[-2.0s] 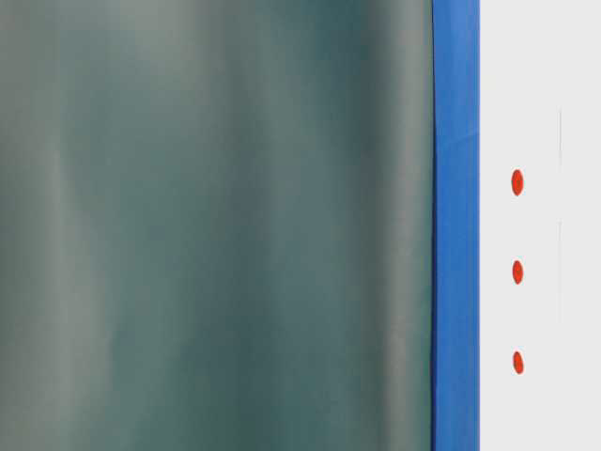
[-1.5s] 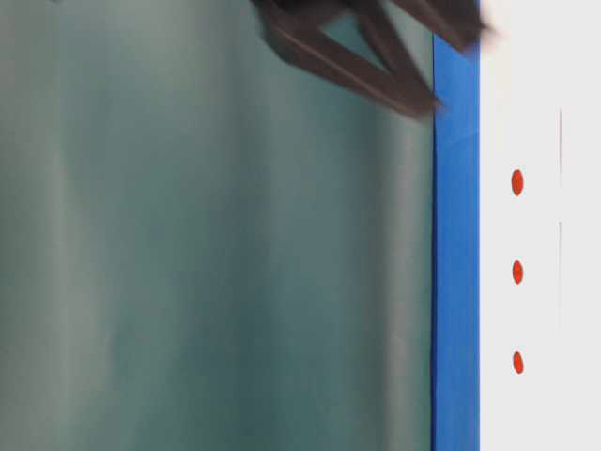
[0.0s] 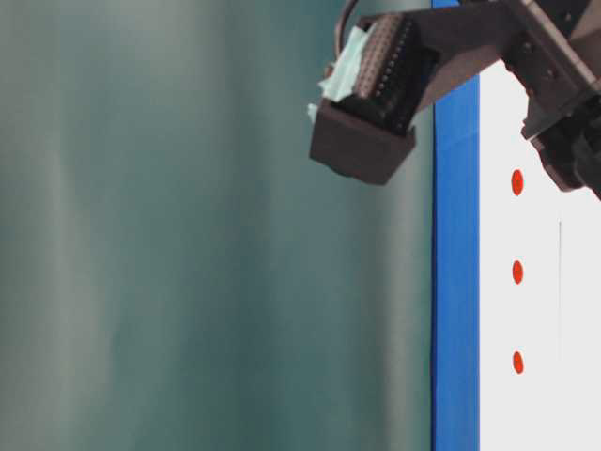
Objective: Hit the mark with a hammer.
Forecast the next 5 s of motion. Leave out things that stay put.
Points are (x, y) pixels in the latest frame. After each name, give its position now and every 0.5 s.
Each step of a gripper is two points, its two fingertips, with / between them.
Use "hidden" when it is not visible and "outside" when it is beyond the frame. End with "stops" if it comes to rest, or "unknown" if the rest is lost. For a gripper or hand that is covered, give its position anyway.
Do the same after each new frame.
wooden mallet: hidden hidden hidden (300, 308) (292, 306) (245, 311) (200, 315) (199, 315) (199, 315) (201, 314) (208, 312)
robot's left gripper: outside outside outside outside outside outside outside outside outside (146, 447)/outside (164, 356)/(101, 376)
robot's right gripper: outside (597, 270)/(581, 273) (298, 208)/(301, 215) (301, 240)/(302, 239) (296, 241)/(293, 241) (244, 258)/(231, 261) (204, 267)/(189, 268) (203, 267)/(187, 268) (204, 267)/(189, 268) (205, 267)/(189, 268) (215, 265)/(200, 266)

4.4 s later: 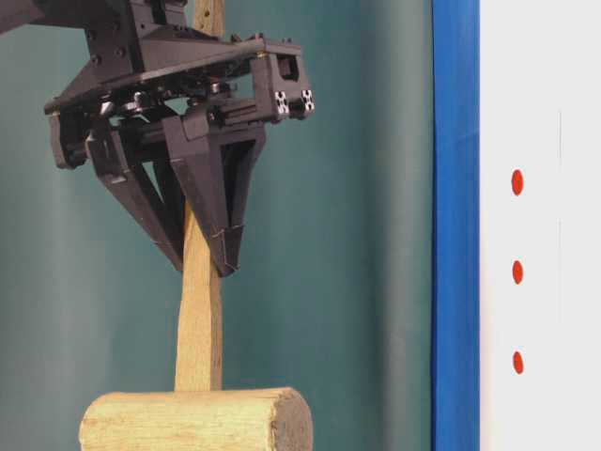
wooden mallet: (199, 315) (207, 312) (214, 310) (220, 308) (225, 307) (232, 305) (241, 305) (241, 305) (241, 305) (249, 305) (264, 293)
robot's left gripper: outside (161, 365)/(95, 389) (173, 359)/(141, 368) (174, 359)/(143, 368) (176, 359)/(149, 369) (172, 360)/(157, 372) (163, 364)/(153, 379) (164, 364)/(154, 379) (161, 364)/(152, 380) (163, 359)/(142, 385) (161, 436)/outside
robot's right gripper: (203, 267)/(187, 268) (215, 265)/(200, 266) (217, 264)/(202, 265) (218, 264)/(202, 265) (254, 255)/(155, 265) (276, 220)/(225, 226) (303, 199)/(280, 204) (296, 201)/(287, 203) (295, 200)/(292, 201) (296, 200)/(294, 200) (297, 178)/(296, 178)

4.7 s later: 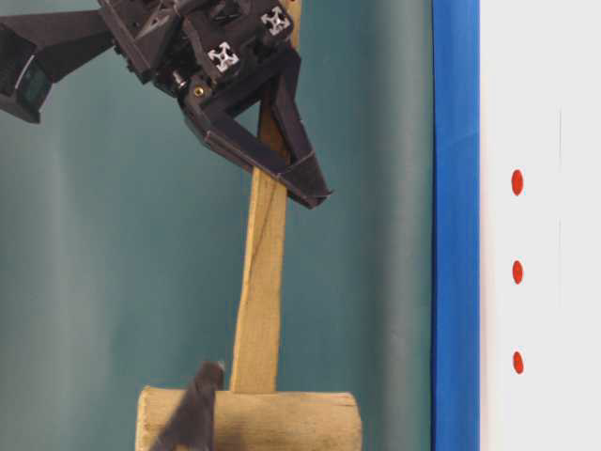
wooden mallet: (259, 303) (268, 285) (278, 267) (316, 256) (390, 254) (409, 245) (300, 217) (322, 184) (435, 166) (279, 121) (395, 101)
robot's left gripper: (161, 374)/(141, 401) outside outside outside outside outside outside outside stops
robot's right gripper: (302, 196)/(301, 196) (298, 152)/(298, 153) (312, 146)/(312, 147) (316, 158)/(316, 158) (439, 156)/(437, 155) (467, 157)/(465, 156) (334, 96)/(334, 97) (379, 71)/(377, 72) (486, 48)/(483, 48) outside outside

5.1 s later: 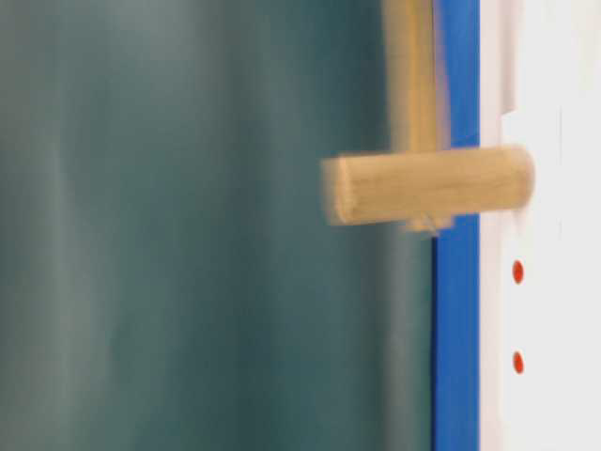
wooden mallet: (420, 99) (348, 115) (277, 131) (290, 219) (303, 296) (307, 315) (308, 315) (309, 313) (313, 313) (322, 314) (331, 315)
robot's left gripper: outside outside outside outside outside outside outside (252, 367)/(257, 389) (258, 373)/(262, 384) (259, 373)/(263, 385) (270, 374)/(269, 383)
robot's right gripper: outside outside (323, 9)/(323, 11) (335, 81)/(334, 82) (339, 207)/(339, 207) (341, 221)/(340, 220) (341, 221)/(340, 220) (341, 221)/(341, 220) (344, 220)/(343, 219) (344, 221)/(341, 220) (329, 221)/(319, 215)

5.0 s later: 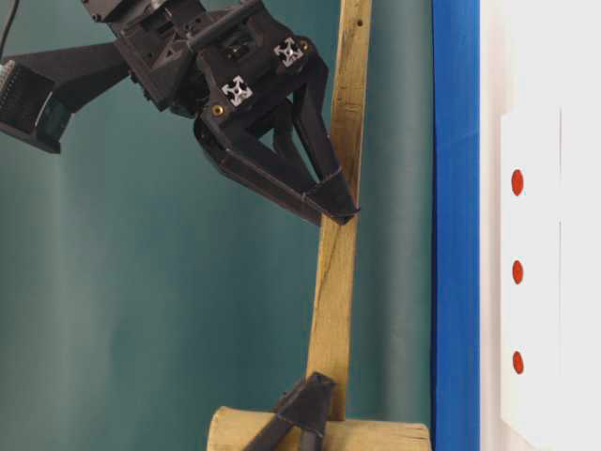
wooden mallet: (332, 315) (322, 312) (313, 309) (304, 305) (305, 304) (309, 300) (325, 286) (362, 254) (372, 254) (426, 277) (508, 314)
robot's left gripper: (270, 374)/(269, 383) (276, 371)/(231, 362) (271, 378)/(204, 363) (267, 379)/(199, 363) (267, 378)/(199, 363) (281, 386)/(159, 357) (289, 437)/(173, 410) outside outside outside outside
robot's right gripper: (328, 221)/(317, 216) (331, 220)/(306, 222) (340, 214)/(309, 220) (343, 216)/(336, 218) (344, 215)/(338, 217) (348, 213)/(342, 215) (353, 176)/(347, 180) (340, 104)/(336, 109) (344, 97)/(341, 102) (414, 71)/(411, 81) (509, 80)/(500, 91)

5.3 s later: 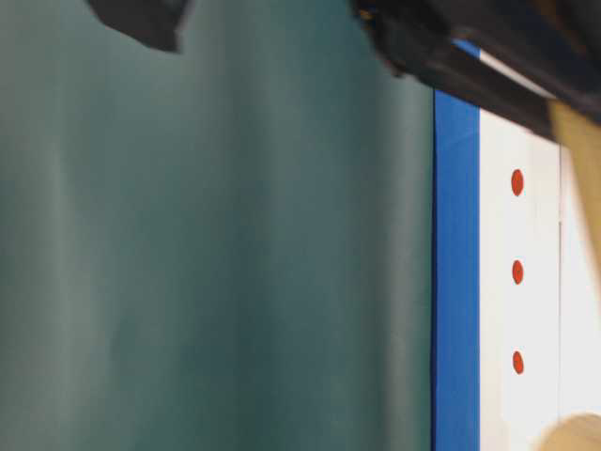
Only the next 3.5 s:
robot's right gripper: outside outside outside outside outside (366, 71)/(352, 138) outside/(218, 6) outside

